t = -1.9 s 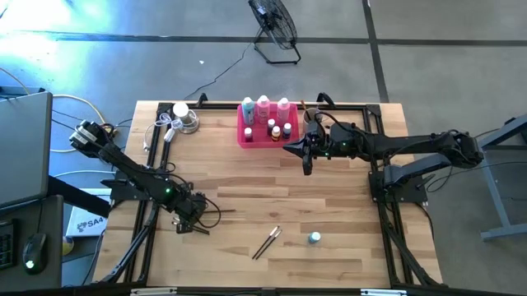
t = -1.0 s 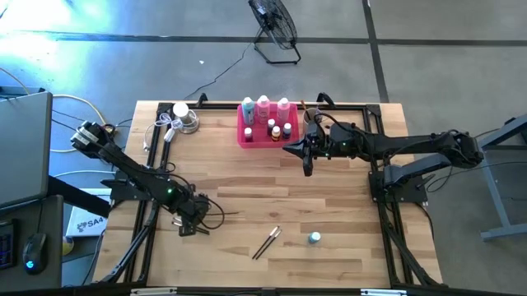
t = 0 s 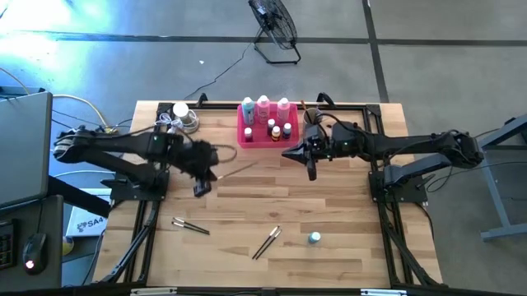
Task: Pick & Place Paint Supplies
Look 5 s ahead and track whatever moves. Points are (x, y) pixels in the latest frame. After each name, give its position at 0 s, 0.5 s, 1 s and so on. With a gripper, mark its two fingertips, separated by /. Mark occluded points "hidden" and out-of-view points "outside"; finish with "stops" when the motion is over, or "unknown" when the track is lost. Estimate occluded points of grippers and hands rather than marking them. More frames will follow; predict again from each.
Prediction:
thin black paintbrush: (236, 171) (244, 154) (251, 138) (259, 121) (260, 122) (261, 124) (262, 125) (263, 126) (265, 128) stops
robot's left gripper: (216, 180)/(216, 180) (218, 155)/(218, 155) (228, 142)/(228, 142) (235, 138)/(235, 138) (238, 139)/(238, 139) (238, 140)/(238, 140) (242, 144)/(242, 144) (246, 149)/(246, 149) stops
robot's right gripper: (283, 153)/(283, 153) (291, 144)/(291, 144) (287, 130)/(287, 130) (268, 137)/(268, 137) (261, 140)/(261, 140) (259, 142)/(259, 137) (261, 135)/(260, 131) stops

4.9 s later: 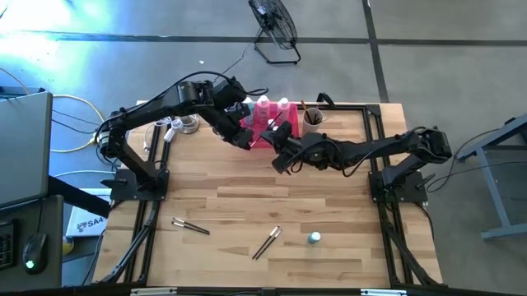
thin black paintbrush: (266, 130) (267, 132) (268, 132) (268, 131) (269, 130) (273, 127) (289, 117) (306, 106) (317, 108) stops
robot's left gripper: (248, 150)/(248, 150) (248, 151)/(248, 151) (249, 151)/(249, 151) (249, 151)/(249, 151) (248, 148)/(251, 150) (245, 134)/(248, 140) (216, 117)/(219, 126) (205, 130)/(208, 137) (198, 130)/(200, 137) stops
robot's right gripper: (261, 133)/(261, 133) (260, 137)/(259, 134) (259, 134)/(259, 132) (259, 133)/(259, 133) (260, 131)/(260, 131) (261, 129)/(261, 129) (280, 101)/(280, 101) (301, 95)/(301, 95) (317, 98)/(318, 98) (317, 97)/(317, 97) (311, 94)/(311, 94)

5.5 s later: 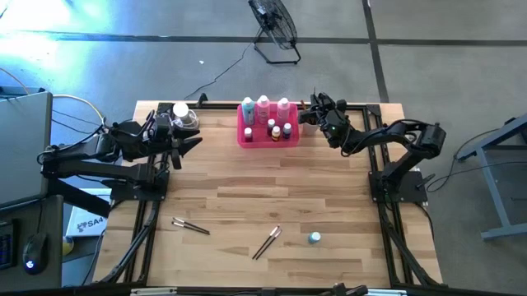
thin black paintbrush: (313, 107) (313, 110) (312, 113) (312, 115) stops
robot's left gripper: (200, 132)/(202, 138) (200, 132)/(202, 138) (200, 132)/(202, 138) (200, 132)/(202, 138) (200, 132)/(202, 139) (200, 133)/(202, 140) (203, 145)/(203, 152) (203, 144)/(203, 151) (197, 136)/(197, 143) (190, 142)/(189, 149) (208, 156)/(205, 165)
robot's right gripper: (311, 96)/(311, 96) (308, 97)/(310, 97) (307, 93)/(311, 91) (325, 84)/(329, 82) (331, 92)/(334, 89) (325, 108)/(328, 105) (325, 122)/(326, 118) (325, 133)/(326, 127) stops

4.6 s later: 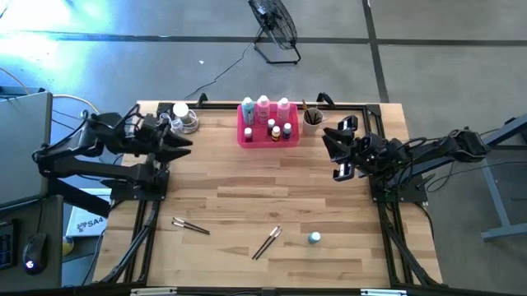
robot's left gripper: (194, 144)/(192, 151) (210, 160)/(207, 168) (218, 173)/(215, 182) (227, 182)/(225, 192) (233, 188)/(231, 198) (233, 194)/(230, 204) (233, 193)/(231, 204) (232, 185)/(233, 195) stops
robot's right gripper: (325, 135)/(325, 129) (321, 134)/(322, 129) (311, 146)/(311, 141) (302, 175)/(300, 170) (309, 205)/(306, 200) (305, 232)/(303, 227) (315, 231)/(313, 226) (315, 223)/(313, 218) (316, 228)/(315, 223) (313, 223)/(312, 218) (308, 231)/(305, 220)

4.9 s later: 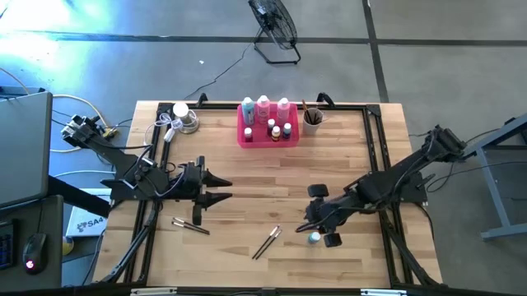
robot's right gripper: (308, 229)/(306, 221) (314, 239)/(310, 225) (317, 241)/(313, 226) (317, 244)/(312, 230) (318, 242)/(314, 228) (318, 245)/(314, 231) (318, 247)/(313, 233) (317, 246)/(313, 232) stops

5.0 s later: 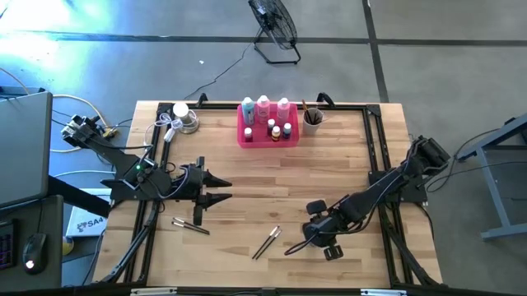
small blue paint bottle: hidden hidden (298, 223) (288, 206) (273, 173) (262, 144) (258, 129) (260, 127) hidden hidden hidden
robot's left gripper: (232, 186)/(232, 195) (232, 186)/(232, 195) (231, 187)/(231, 197) (226, 190)/(225, 199) (212, 178)/(211, 188) (198, 161)/(197, 170) (193, 155)/(192, 164) stops
robot's right gripper: (316, 243)/(314, 236) (315, 242)/(313, 236) (306, 234)/(305, 227) (291, 208)/(292, 202) (279, 176)/(280, 170) (265, 146)/(266, 140) (259, 127)/(260, 121) (259, 127)/(261, 122) (261, 129)/(262, 123) (261, 134)/(263, 128) (260, 131)/(261, 128)

